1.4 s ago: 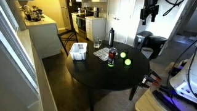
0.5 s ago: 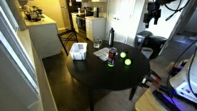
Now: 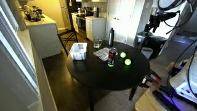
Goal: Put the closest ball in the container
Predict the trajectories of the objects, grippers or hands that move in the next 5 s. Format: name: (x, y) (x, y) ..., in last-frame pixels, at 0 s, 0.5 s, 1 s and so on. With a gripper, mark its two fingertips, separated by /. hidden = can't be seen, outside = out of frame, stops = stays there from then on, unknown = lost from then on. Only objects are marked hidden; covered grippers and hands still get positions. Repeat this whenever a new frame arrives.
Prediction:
gripper: (154, 32)/(147, 35) (143, 36)/(136, 39) (136, 37)/(130, 40) (136, 37)/(130, 41) (136, 37)/(130, 40) (134, 44)/(128, 47) (129, 51)/(124, 53) (126, 56)/(121, 59) (128, 58)/(123, 61) (130, 60)/(125, 64) (129, 61)/(126, 64)

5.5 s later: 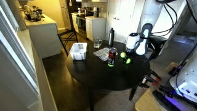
green tennis ball: (127, 61) (128, 55) (127, 52) (127, 49) (125, 46) (121, 44) (119, 43) (117, 44) (116, 45) stops
gripper: (129, 59)/(126, 62) (129, 54)/(126, 57) (130, 50)/(127, 53) (131, 47)/(127, 50) (127, 45)/(122, 48) (123, 43)/(119, 45) (121, 42)/(117, 44) (118, 43)/(114, 45) (117, 44)/(113, 47) stops

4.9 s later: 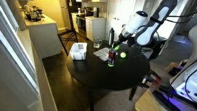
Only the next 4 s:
green tennis ball: (116, 47) (116, 45) (114, 45) (111, 44) (113, 46) (112, 50) (111, 59) stops
gripper: (117, 46)/(114, 48) (118, 44)/(114, 47) (116, 44)/(112, 47) (112, 43)/(108, 45) (115, 46)/(112, 48) (114, 47)/(111, 50) (116, 47)/(111, 50) (116, 46)/(111, 49) (116, 43)/(111, 46)

